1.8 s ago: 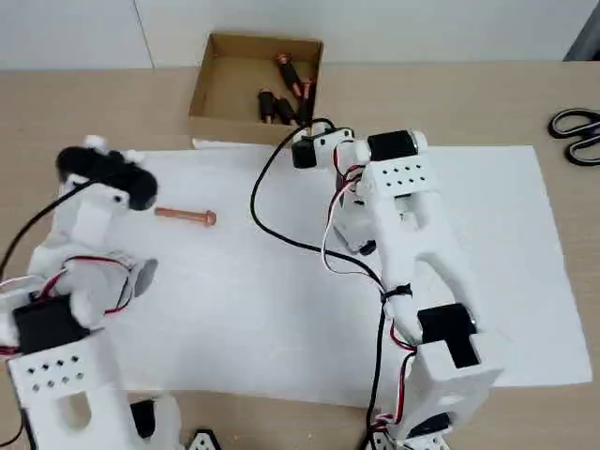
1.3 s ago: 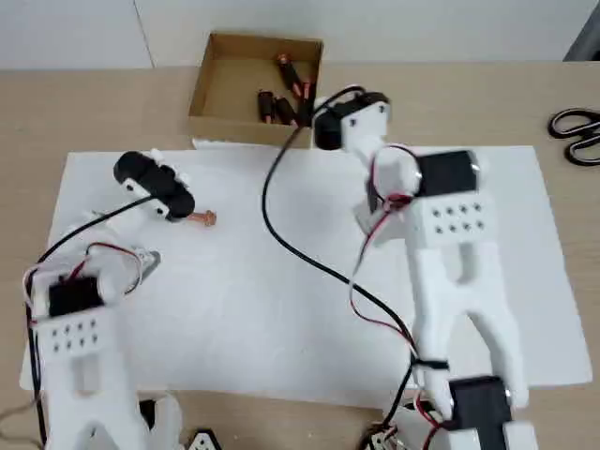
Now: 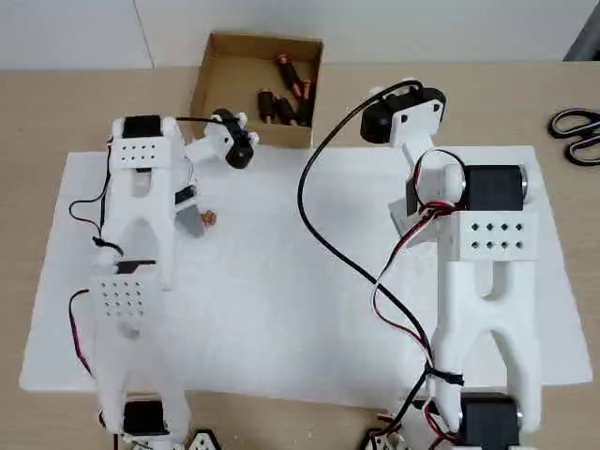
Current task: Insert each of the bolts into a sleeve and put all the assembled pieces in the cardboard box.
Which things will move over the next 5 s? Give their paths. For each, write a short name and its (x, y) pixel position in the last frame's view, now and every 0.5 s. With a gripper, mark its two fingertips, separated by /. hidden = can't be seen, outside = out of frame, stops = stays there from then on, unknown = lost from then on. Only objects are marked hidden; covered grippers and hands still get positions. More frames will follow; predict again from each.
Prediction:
copper bolt: (186, 216) (184, 202) (183, 198) hidden hidden (172, 151) (202, 154) (225, 152) (255, 154) (298, 172) (306, 181)
black sleeve: hidden hidden hidden hidden hidden (364, 179) hidden (376, 211) (354, 234) (340, 243) (337, 245)
white paper sheet: (255, 275) (255, 262) stops
left gripper: (172, 204)/(201, 235) (181, 197)/(191, 212) (180, 189)/(184, 197) (166, 161)/(174, 168) (156, 147)/(167, 151) (165, 147)/(179, 148) (195, 148)/(209, 149) (218, 143)/(233, 144) (249, 144)/(264, 144) (292, 163)/(308, 163) (300, 173)/(317, 172)
right gripper: (413, 240)/(431, 230) (413, 240)/(431, 230) (408, 241)/(426, 230) (382, 244)/(400, 234) (363, 220)/(382, 208) (361, 185)/(382, 173) (373, 189)/(395, 180) (366, 220)/(387, 212) (344, 241)/(365, 233) (331, 249)/(351, 242) (328, 251)/(348, 243)

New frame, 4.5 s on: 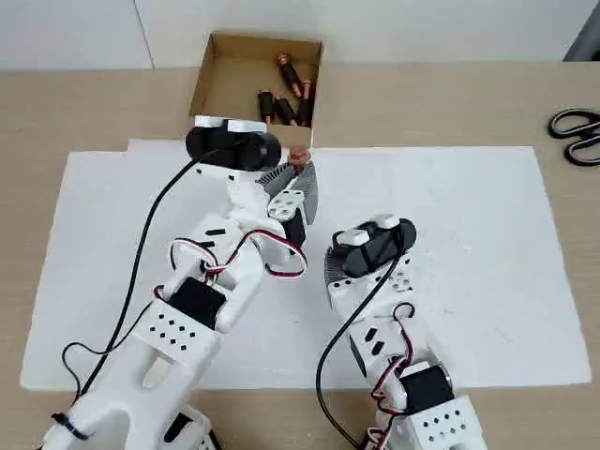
copper bolt: (298, 172) (306, 181) (314, 190) (318, 194) (321, 198) (323, 204) (322, 212) (322, 224) (322, 237) (328, 249) hidden
black sleeve: (340, 243) (337, 245) (334, 247) hidden hidden hidden hidden hidden (326, 253) (330, 255) hidden
left gripper: (292, 163)/(308, 163) (300, 173)/(317, 172) (308, 183)/(325, 182) (312, 187)/(330, 187) (316, 191)/(334, 191) (317, 197)/(335, 197) (317, 204)/(335, 204) (315, 216)/(333, 217) (314, 228)/(332, 231) (316, 235)/(345, 239) (291, 220)/(343, 227)
right gripper: (331, 249)/(351, 242) (328, 251)/(348, 243) (325, 253)/(345, 244) stops

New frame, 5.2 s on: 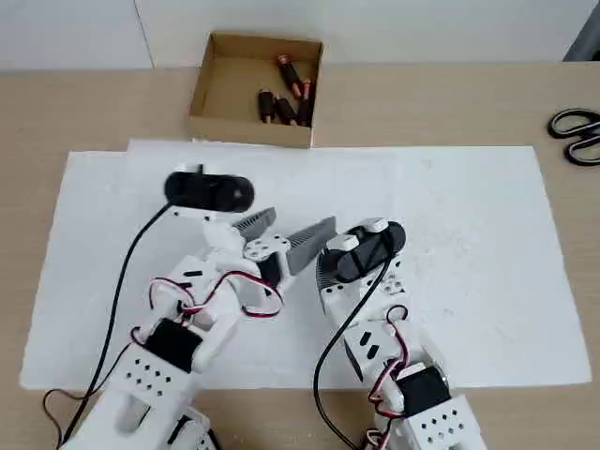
copper bolt: hidden (349, 249) (377, 172) (337, 53) (302, 58) (281, 80) (277, 88) stops
black sleeve: hidden hidden (376, 181) hidden hidden hidden hidden (279, 90) stops
left gripper: (274, 209)/(335, 217) (192, 242)/(254, 243) (175, 253)/(240, 253) (170, 247)/(236, 247) (163, 248)/(229, 246) (157, 248)/(222, 244) (157, 248)/(222, 244) (157, 249)/(222, 245) (158, 250)/(223, 245) (159, 251)/(223, 247) (163, 257)/(226, 254)
right gripper: (323, 254)/(343, 246) (340, 252)/(361, 246) (364, 182)/(387, 174) (326, 58)/(346, 52) (292, 67)/(310, 61) (271, 77)/(293, 69) (272, 46)/(304, 35) (299, 38)/(340, 26) (343, 103)/(401, 86) (372, 182)/(433, 162) (379, 243)/(428, 229)

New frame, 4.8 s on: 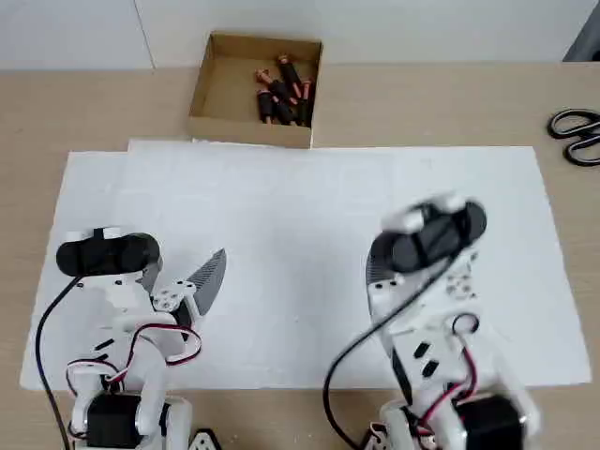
left gripper: (160, 252)/(224, 248) (166, 263)/(228, 262) (170, 270)/(231, 268) (173, 275)/(232, 272) stops
right gripper: (377, 240)/(427, 223) (382, 247)/(431, 238) (384, 261)/(433, 254) (384, 270)/(433, 265) stops

